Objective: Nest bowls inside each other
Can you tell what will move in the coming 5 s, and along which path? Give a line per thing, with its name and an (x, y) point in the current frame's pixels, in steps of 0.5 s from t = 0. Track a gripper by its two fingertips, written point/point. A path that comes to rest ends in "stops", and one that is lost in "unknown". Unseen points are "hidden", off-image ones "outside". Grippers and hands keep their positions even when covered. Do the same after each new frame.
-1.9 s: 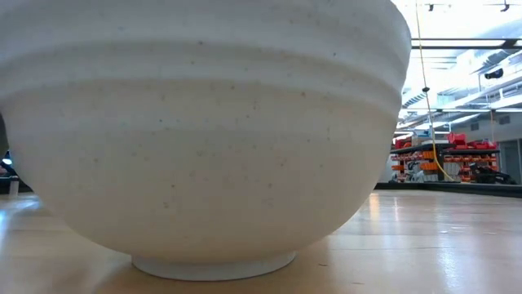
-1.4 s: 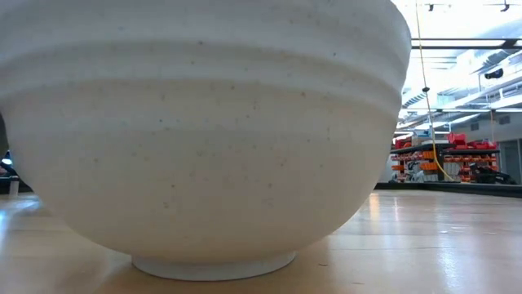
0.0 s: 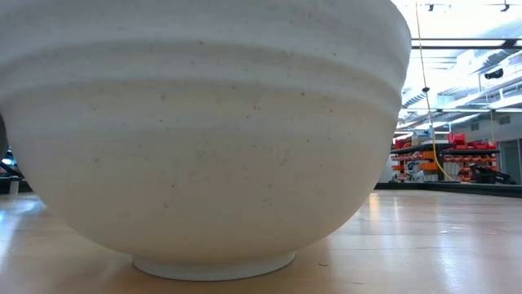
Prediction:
black gripper: outside outside (330, 109)/(288, 104) (363, 134)/(317, 125) (386, 128)/(334, 117) (401, 122)/(347, 110) stops

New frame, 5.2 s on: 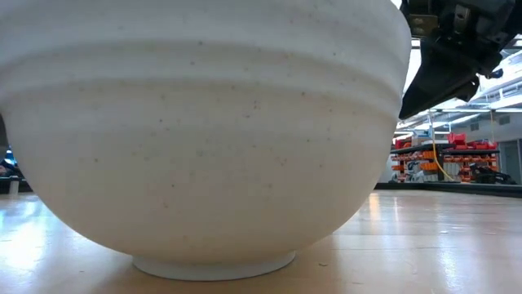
grey bowl: (2, 137) (2, 137) (2, 137) (2, 137) (2, 137) (2, 137) (2, 137) (2, 135) (1, 125) hidden hidden

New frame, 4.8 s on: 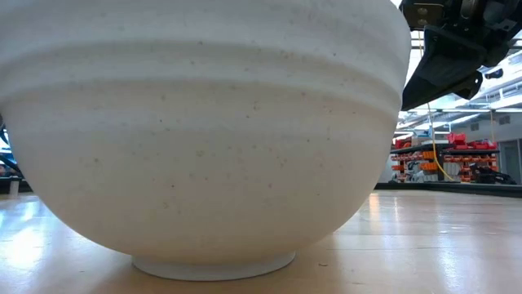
black gripper: (400, 110)/(346, 97) (400, 110)/(346, 97) (400, 110)/(346, 97) (399, 110)/(345, 97) (399, 110)/(345, 97) (397, 110)/(343, 97) (394, 110)/(341, 98) (364, 124)/(318, 113) (338, 150)/(297, 135) (308, 142)/(271, 126) (309, 142)/(271, 125)

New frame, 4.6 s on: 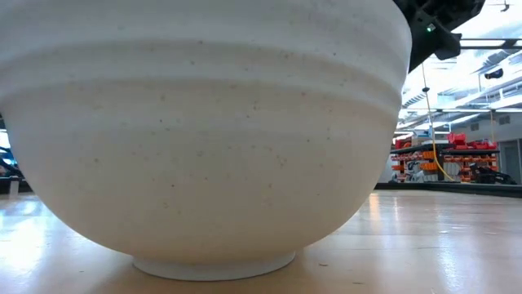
black gripper: (302, 139)/(265, 123) (311, 143)/(272, 126) (320, 146)/(280, 130) (332, 146)/(292, 129) (337, 147)/(297, 130) (338, 147)/(298, 131) (338, 147)/(298, 131) (335, 146)/(301, 132) (330, 144)/(306, 134) (325, 142)/(311, 136) (322, 140)/(314, 137)

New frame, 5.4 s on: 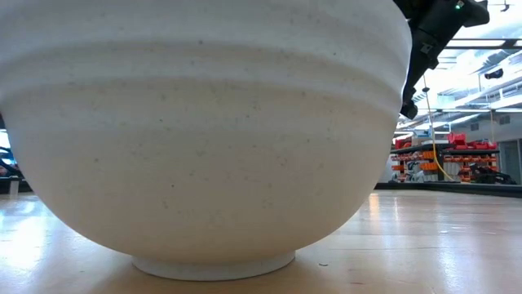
black gripper: (322, 140)/(314, 137) (323, 140)/(315, 137) (314, 125)/(305, 122) (298, 99)/(290, 96) (287, 76)/(279, 74) (293, 68)/(285, 66) (299, 60)/(291, 59) (302, 55)/(294, 53) (302, 53)/(294, 51) outside outside

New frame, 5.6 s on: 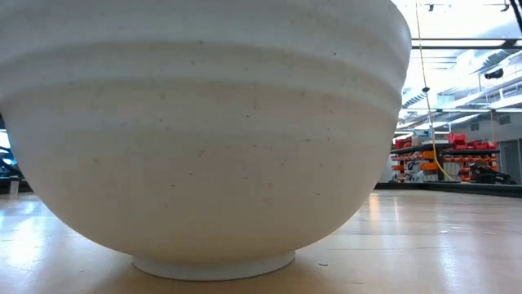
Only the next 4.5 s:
white speckled bowl: (202, 123) (202, 123) (202, 123) (202, 123) (200, 122) (196, 122) (192, 120) (210, 116) (221, 118) (281, 131)
black gripper: outside outside outside (346, 94)/(334, 90) (347, 109)/(335, 105) (338, 116)/(326, 112) (332, 119)/(320, 115) outside outside outside

